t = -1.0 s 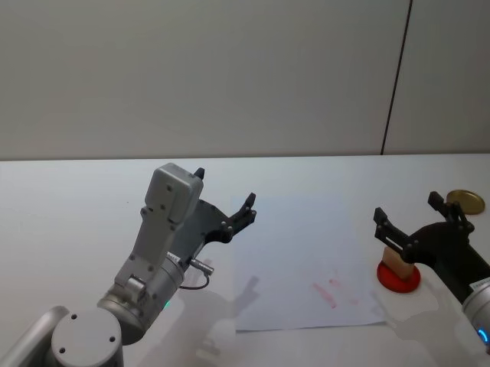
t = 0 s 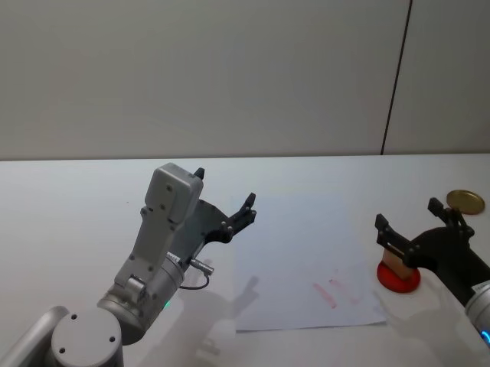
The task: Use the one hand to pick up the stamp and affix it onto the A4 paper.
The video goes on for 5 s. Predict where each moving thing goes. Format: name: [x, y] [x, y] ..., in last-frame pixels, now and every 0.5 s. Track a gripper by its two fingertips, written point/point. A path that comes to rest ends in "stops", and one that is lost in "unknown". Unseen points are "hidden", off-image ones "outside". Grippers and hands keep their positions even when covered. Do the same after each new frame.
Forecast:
wooden block stamp: [398, 261] [398, 261] [397, 261] [396, 261] [396, 258] [387, 250] [361, 238] [347, 249] [333, 259] [326, 263] [326, 263]
robot's right gripper: [377, 222]/[426, 205] [378, 241]/[423, 224] [378, 259]/[420, 242] [382, 266]/[414, 252] [393, 266]/[406, 260] [391, 253]/[400, 248] [361, 244]/[369, 239] [340, 253]/[348, 248] [328, 265]/[337, 259] [325, 269]/[333, 264] [326, 268]/[334, 262]

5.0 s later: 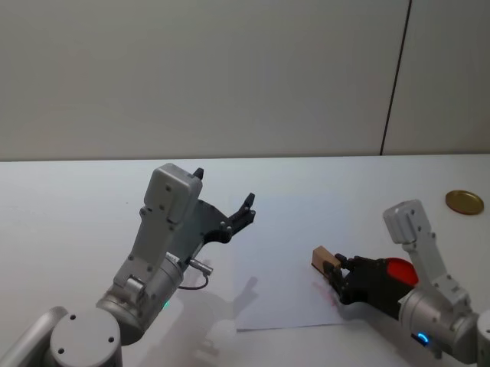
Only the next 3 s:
wooden block stamp: [326, 263] [343, 228] [371, 224] [387, 243] [392, 249] [397, 256] [400, 261]
robot's right gripper: [326, 268]/[334, 262] [344, 234]/[353, 229] [372, 229]/[381, 224] [386, 251]/[395, 246] [395, 265]/[404, 261] [394, 272]/[410, 263] [384, 261]/[419, 242]

